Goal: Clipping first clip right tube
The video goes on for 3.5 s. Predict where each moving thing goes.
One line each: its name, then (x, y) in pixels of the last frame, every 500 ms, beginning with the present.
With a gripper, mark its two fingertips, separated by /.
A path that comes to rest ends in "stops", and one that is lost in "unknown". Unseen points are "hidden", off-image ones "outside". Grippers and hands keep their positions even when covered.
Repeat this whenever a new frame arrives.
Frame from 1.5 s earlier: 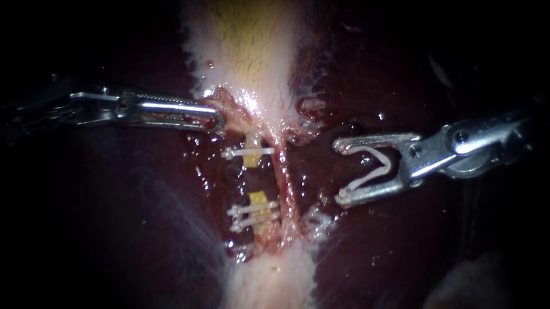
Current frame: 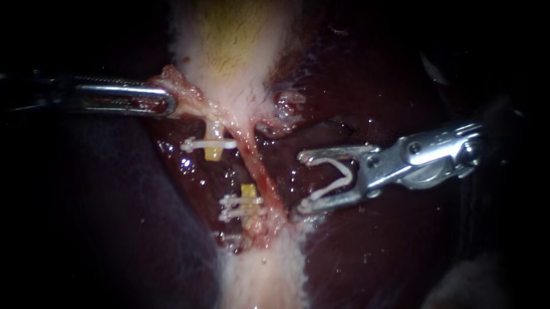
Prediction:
white surgical clip: (329, 182) (289, 197) (278, 210) (275, 222) (270, 243) (264, 244) (262, 239) (262, 233)
right gripper: (301, 157)/(295, 212) (267, 174)/(262, 226) (253, 190)/(251, 240) (243, 205)/(246, 254) (236, 228)/(243, 278) (230, 232)/(236, 278) (228, 235)/(233, 266) (228, 239)/(230, 252)

